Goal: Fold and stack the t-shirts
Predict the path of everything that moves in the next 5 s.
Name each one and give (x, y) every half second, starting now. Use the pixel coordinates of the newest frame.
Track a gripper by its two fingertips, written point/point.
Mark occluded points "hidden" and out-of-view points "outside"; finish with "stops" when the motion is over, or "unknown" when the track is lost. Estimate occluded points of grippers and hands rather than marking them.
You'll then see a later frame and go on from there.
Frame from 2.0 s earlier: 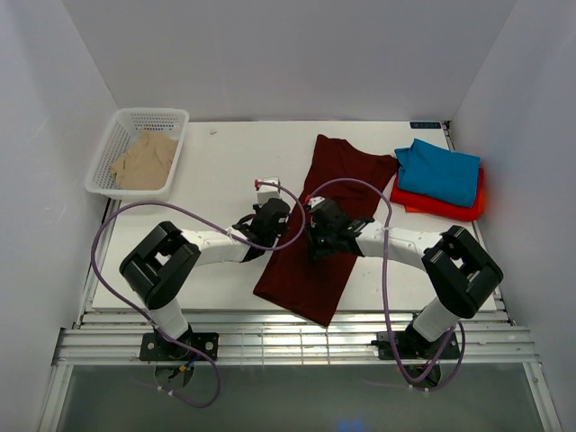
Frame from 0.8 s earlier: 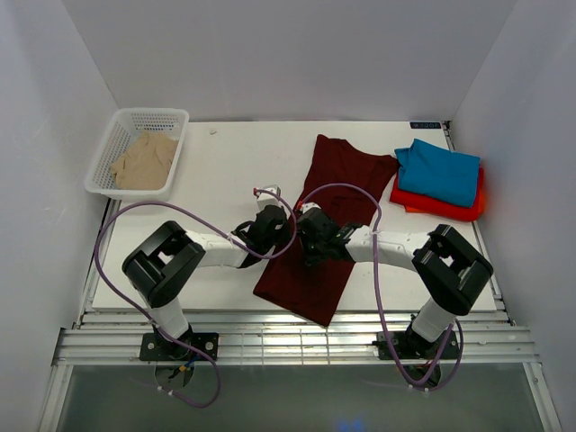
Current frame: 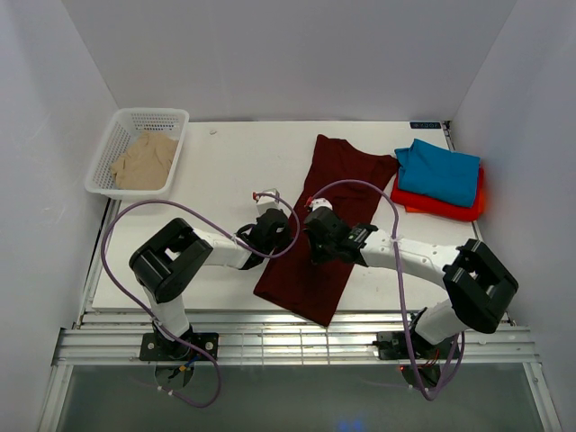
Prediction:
left gripper: (286, 239)/(291, 236) (286, 239)/(291, 236) (286, 239)/(291, 236) (286, 239)/(291, 236) (286, 239)/(291, 236) (286, 239)/(291, 236) (287, 239)/(291, 236) (285, 239)/(290, 236) (285, 238)/(292, 232) (290, 270)/(297, 264) (290, 273)/(295, 269)
right gripper: (315, 264)/(312, 257) (319, 270)/(316, 263) (317, 277)/(315, 270) (311, 280)/(309, 273) (307, 279)/(304, 274) (307, 280)/(304, 274) (310, 282)/(307, 277) (310, 285)/(307, 279) (321, 269)/(318, 262) (338, 238)/(333, 232) (333, 210)/(329, 207)

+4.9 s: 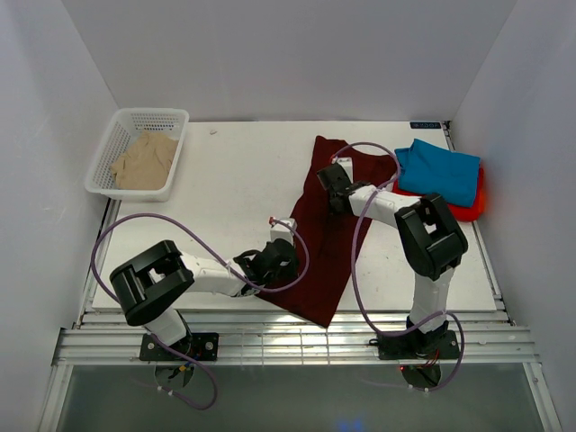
maroon t-shirt: (326, 229) (320, 221) (316, 217) (317, 218) (317, 219) (317, 219) (317, 219) (317, 219) (317, 219) (317, 212) (317, 200)
left gripper: (290, 273)/(295, 269) (292, 274)/(296, 270) (290, 274)/(295, 270) (279, 274)/(286, 266) (277, 286)/(283, 275) (280, 303)/(285, 291) (280, 304)/(285, 294) (276, 303)/(281, 295) (276, 302)/(280, 297) (281, 289)/(285, 285) (285, 251)/(289, 247)
right gripper: (335, 212)/(330, 209) (322, 195)/(318, 192) (318, 195)/(314, 191) (334, 234)/(328, 227) (339, 276)/(333, 265) (339, 312)/(333, 299) (343, 312)/(337, 301) (345, 312)/(339, 301) (334, 307)/(331, 300) (326, 290)/(323, 285) (327, 251)/(324, 247)

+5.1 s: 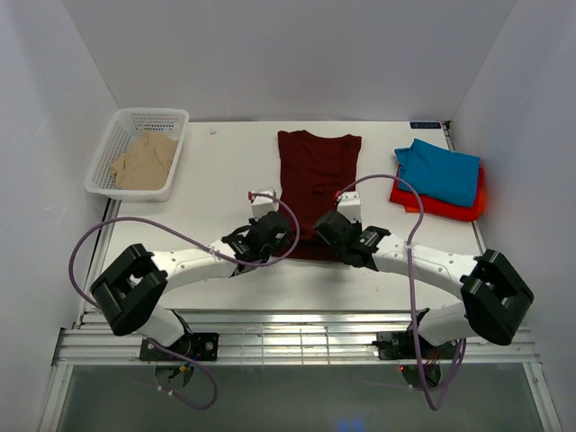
maroon t-shirt: (317, 196) (316, 191) (316, 186) (316, 185) (316, 185) (316, 186) (306, 201) (305, 224) stops
left gripper: (284, 237)/(288, 233) (283, 205)/(286, 202) (283, 182)/(287, 180) (253, 160)/(288, 158) (274, 207)/(291, 205) (281, 222)/(286, 219) (279, 246)/(284, 243) (282, 271)/(287, 268) (273, 284)/(283, 272) (272, 286)/(280, 276) (273, 286)/(280, 277)
right gripper: (329, 239)/(326, 235) (331, 211)/(328, 207) (336, 195)/(331, 192) (360, 164)/(335, 168) (350, 208)/(334, 205) (341, 230)/(336, 227) (339, 249)/(334, 246) (336, 275)/(332, 271) (348, 287)/(341, 275) (347, 291)/(341, 280) (343, 292)/(338, 281)

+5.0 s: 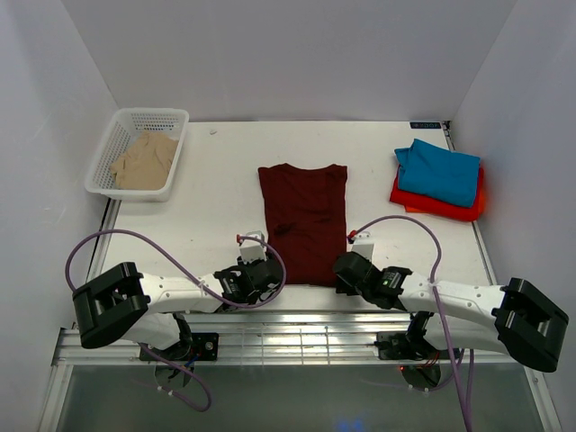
maroon t-shirt: (305, 225) (305, 227) (307, 250) (303, 249) (298, 238) (295, 232) (296, 230) (298, 229) (298, 229) (298, 230) (299, 235)
left gripper: (273, 286)/(280, 277) (275, 288)/(280, 283) (281, 319)/(286, 317) (267, 303)/(271, 300) (253, 253)/(257, 250) (254, 214)/(258, 211) (256, 196)/(268, 193) (246, 170)/(277, 168) (268, 209)/(287, 206) (286, 238)/(297, 234) (288, 251)/(295, 247)
right gripper: (343, 292)/(337, 281) (340, 292)/(336, 286) (326, 315)/(322, 312) (328, 292)/(324, 289) (334, 246)/(330, 243) (331, 217)/(326, 214) (334, 206)/(323, 205) (351, 189)/(324, 191) (339, 204)/(317, 203) (308, 220)/(301, 215) (306, 208)/(299, 204)

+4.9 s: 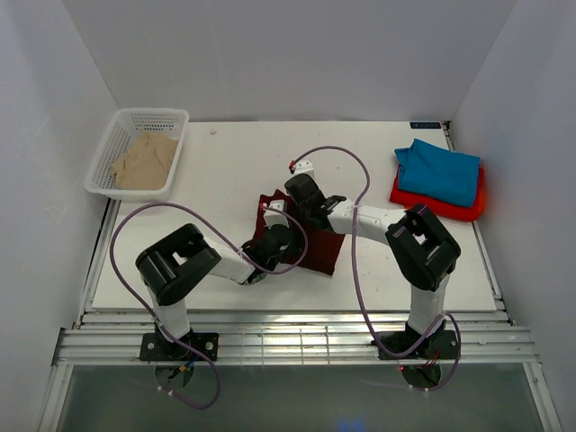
maroon t-shirt: (299, 233) (301, 244) (301, 246) (301, 246) (300, 246) (298, 246) (291, 245) (288, 241) (300, 228) (339, 193) (383, 157)
left gripper: (288, 249)/(295, 246) (290, 263)/(297, 259) (304, 250)/(311, 246) (301, 255)/(309, 251) (298, 259)/(305, 255) (295, 262)/(302, 258) (292, 261)/(299, 258) (286, 255)/(295, 252) (270, 230)/(286, 228) (253, 234)/(267, 236) (246, 244)/(258, 248)
right gripper: (301, 209)/(295, 204) (342, 202)/(324, 201) (336, 248)/(331, 223) (341, 261)/(335, 232) (335, 262)/(333, 233) (329, 261)/(330, 234) (322, 253)/(321, 235) (319, 242)/(316, 231) (326, 217)/(323, 210) (353, 176)/(350, 171) (393, 133)/(391, 127)

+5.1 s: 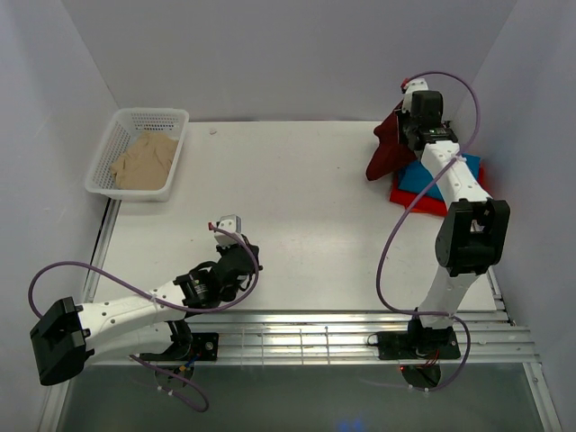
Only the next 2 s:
maroon t-shirt: (394, 148) (426, 149) (432, 157) (433, 172) (435, 176)
right gripper: (405, 122)/(402, 116) (452, 128)/(449, 121) (460, 142)/(458, 136) (457, 170)/(455, 164) (466, 157)/(448, 147)

